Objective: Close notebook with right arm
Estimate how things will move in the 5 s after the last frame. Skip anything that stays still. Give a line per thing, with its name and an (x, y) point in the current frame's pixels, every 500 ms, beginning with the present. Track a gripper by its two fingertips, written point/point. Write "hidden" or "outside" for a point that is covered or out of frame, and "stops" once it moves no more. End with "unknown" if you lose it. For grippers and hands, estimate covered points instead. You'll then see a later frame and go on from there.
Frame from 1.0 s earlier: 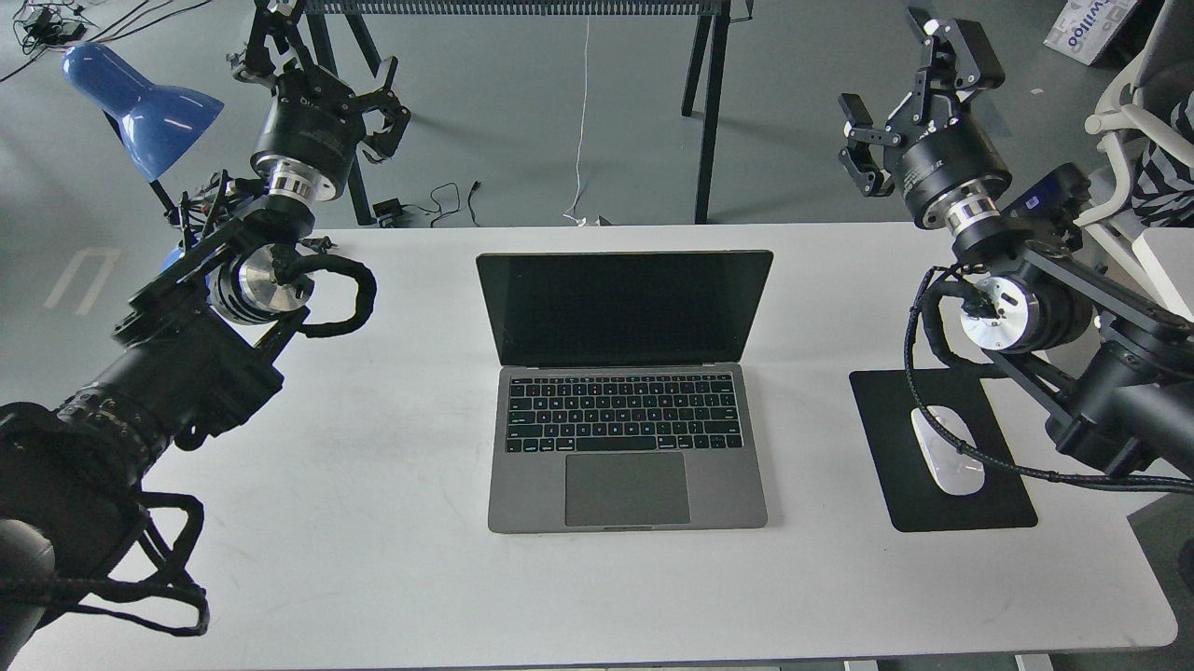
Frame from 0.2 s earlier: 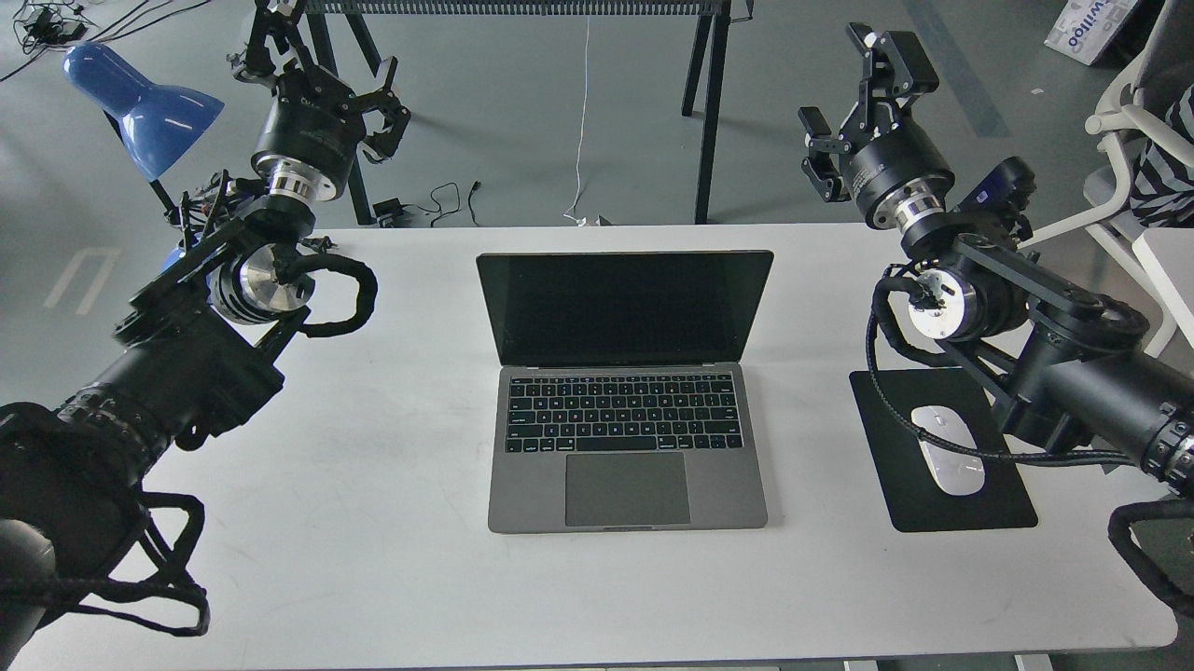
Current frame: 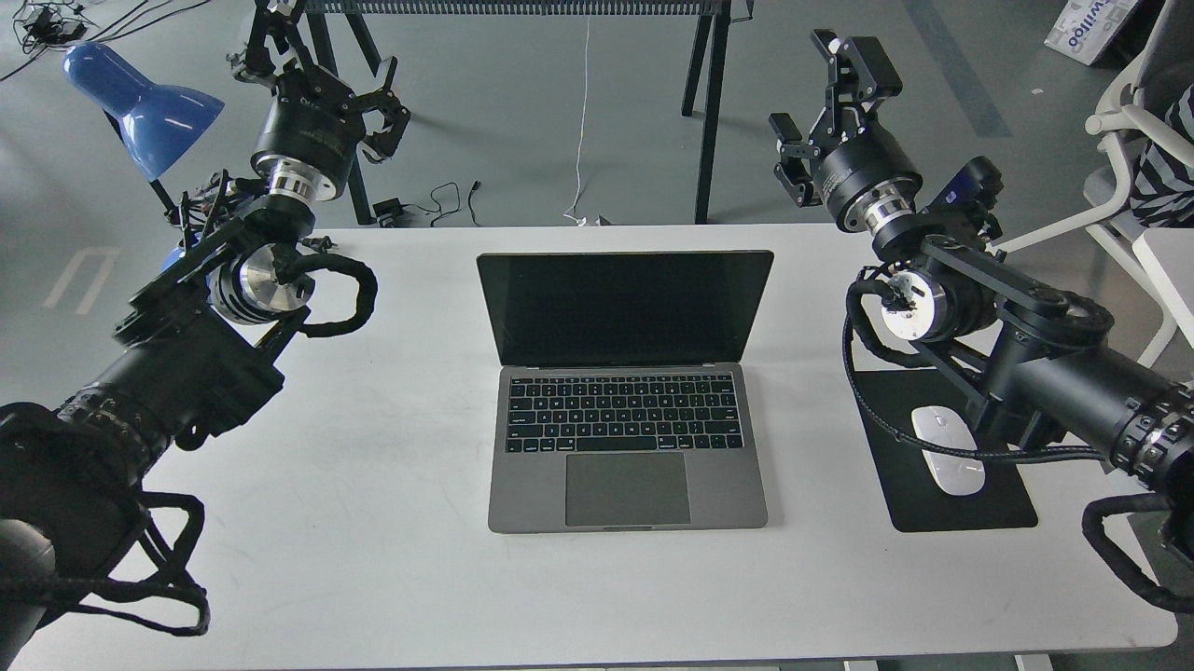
gray laptop: (625, 390) (625, 390) (625, 391) (625, 416) (625, 430) (625, 444) stops
robot's right gripper: (817, 36)/(776, 113) (767, 83)/(737, 157) (752, 105)/(721, 178) (743, 138)/(712, 210) (728, 171)/(698, 245) (746, 243)/(715, 315) (718, 335)/(700, 404) (694, 370)/(692, 434) (706, 406)/(720, 460) (721, 423)/(740, 474) (729, 333)/(741, 387)

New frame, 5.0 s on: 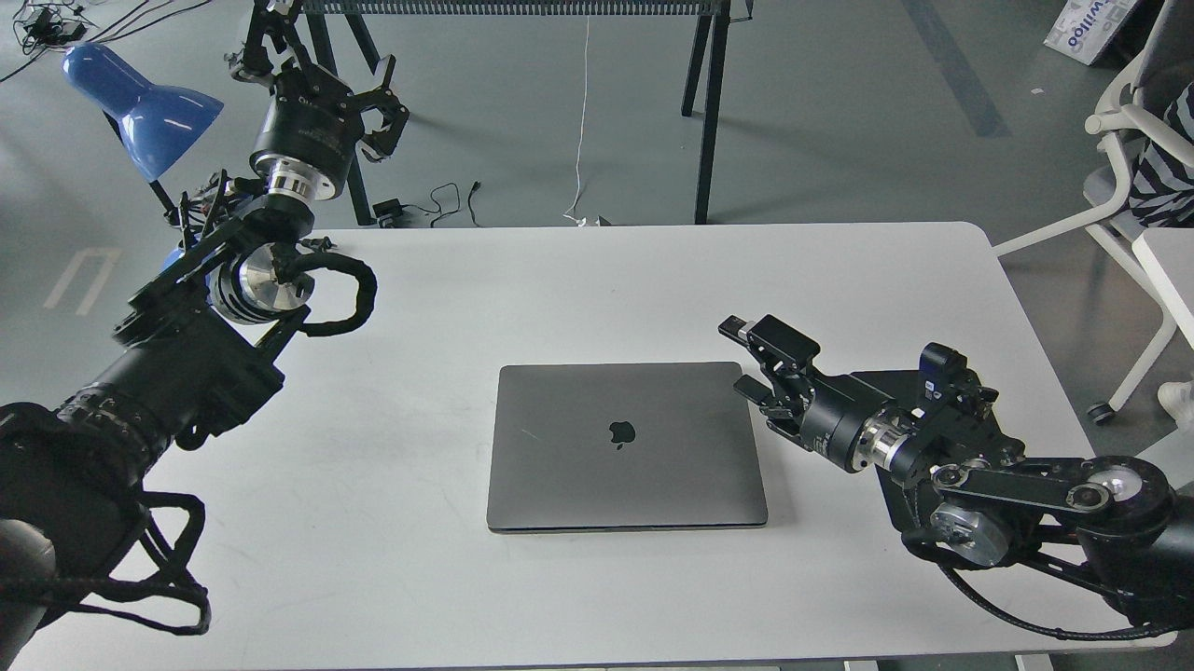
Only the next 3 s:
robot's right gripper: (728, 328)/(739, 383) (778, 119)/(770, 190) outside/(843, 82) (864, 12)/(813, 95) (866, 43)/(808, 119) (868, 31)/(810, 109) (861, 3)/(803, 85)

